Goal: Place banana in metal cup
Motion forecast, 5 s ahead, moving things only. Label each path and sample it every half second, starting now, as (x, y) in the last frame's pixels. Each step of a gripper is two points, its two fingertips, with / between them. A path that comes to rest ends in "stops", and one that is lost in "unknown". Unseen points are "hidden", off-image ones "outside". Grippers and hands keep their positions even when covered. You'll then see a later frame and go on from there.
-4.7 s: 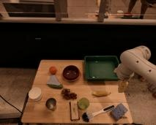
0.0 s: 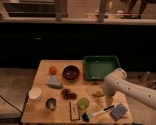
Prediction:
yellow banana: (101, 93) (101, 93) (101, 93) (101, 93) (101, 94) (100, 93) (98, 93) (96, 92) (94, 91) (92, 91) (90, 90)
robot's right gripper: (107, 104)/(101, 88) (107, 105)/(101, 89) (107, 105)/(101, 89) (107, 102)/(99, 87) (104, 98)/(100, 89) (104, 93)/(103, 92) (105, 92)/(104, 91) (103, 90)/(103, 89) (100, 90)/(100, 89) (96, 90)/(95, 89) (91, 90)/(90, 89)

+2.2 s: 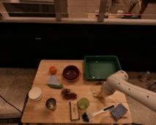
yellow banana: (102, 94) (100, 93) (98, 92) (96, 92) (94, 91) (92, 90) (90, 90) (86, 91) (81, 92) (77, 93) (72, 95)
robot's right gripper: (103, 95)/(101, 91) (105, 93)/(104, 92) (104, 91)/(104, 90) (103, 90)/(102, 89) (97, 89)/(97, 89) (93, 89)/(92, 89) (89, 90)/(88, 89) (86, 90)/(85, 89) (80, 90)/(79, 89) (74, 90)/(73, 90) (68, 92)/(67, 91)

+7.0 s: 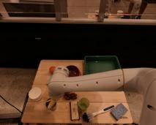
yellow banana: (54, 100) (53, 102) (52, 103) (50, 102) (48, 105) (46, 108) (45, 109) (45, 109) (45, 108) (45, 107) (45, 107)
robot's right gripper: (54, 98)/(53, 97) (54, 99)/(52, 99) (53, 100)/(52, 100) (51, 100)/(50, 100) (48, 102)/(47, 101) (46, 105)/(45, 105) (47, 107)/(45, 106) (46, 107)/(45, 106) (47, 106)/(46, 106) (46, 105)/(45, 105) (48, 107)/(43, 104)

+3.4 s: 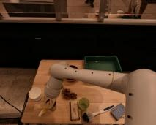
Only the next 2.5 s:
robot's right gripper: (46, 107)/(45, 106) (47, 107)/(45, 106) (46, 106)/(45, 105) (47, 106)/(44, 104) (53, 110)/(41, 101) (55, 110)/(39, 99)

